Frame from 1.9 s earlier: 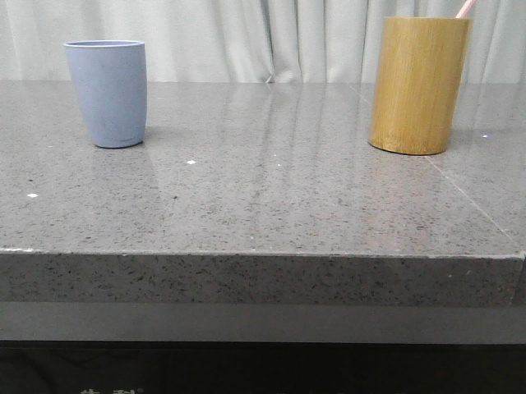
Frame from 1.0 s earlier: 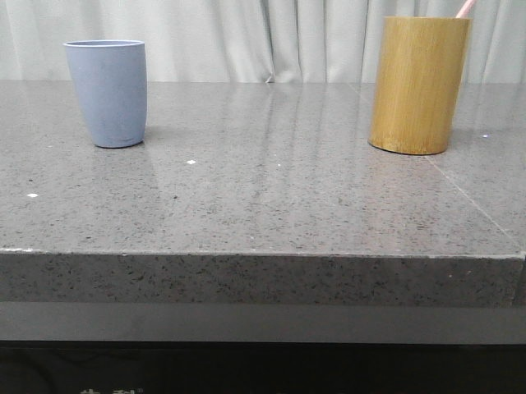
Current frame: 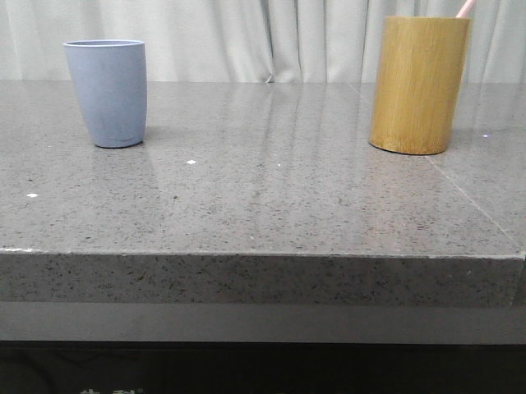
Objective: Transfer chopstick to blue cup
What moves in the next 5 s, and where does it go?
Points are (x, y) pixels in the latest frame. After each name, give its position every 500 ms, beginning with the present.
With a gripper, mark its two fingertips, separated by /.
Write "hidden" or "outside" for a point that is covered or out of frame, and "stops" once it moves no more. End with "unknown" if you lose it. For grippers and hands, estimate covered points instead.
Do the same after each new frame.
blue cup: (109, 93) (109, 93) (109, 93) (109, 93) (109, 93) (110, 92) (148, 68) (228, 80) (263, 94) stops
black gripper: outside outside outside outside (53, 44)/(108, 49) (68, 60)/(90, 61) (106, 37)/(119, 36) (189, 49)/(202, 47) (226, 65)/(241, 63) (223, 40)/(253, 40) outside

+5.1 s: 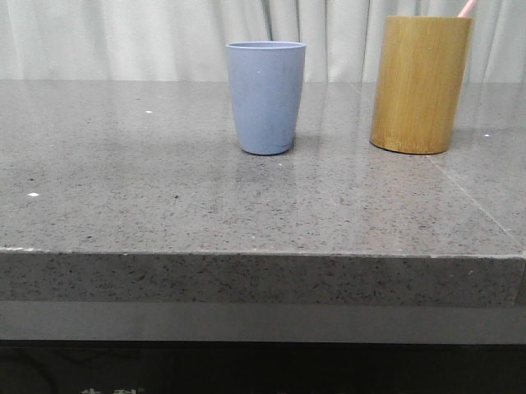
pink chopstick: (444, 46) (444, 46) (445, 46) hidden hidden hidden (295, 30) (290, 48) (287, 50) stops

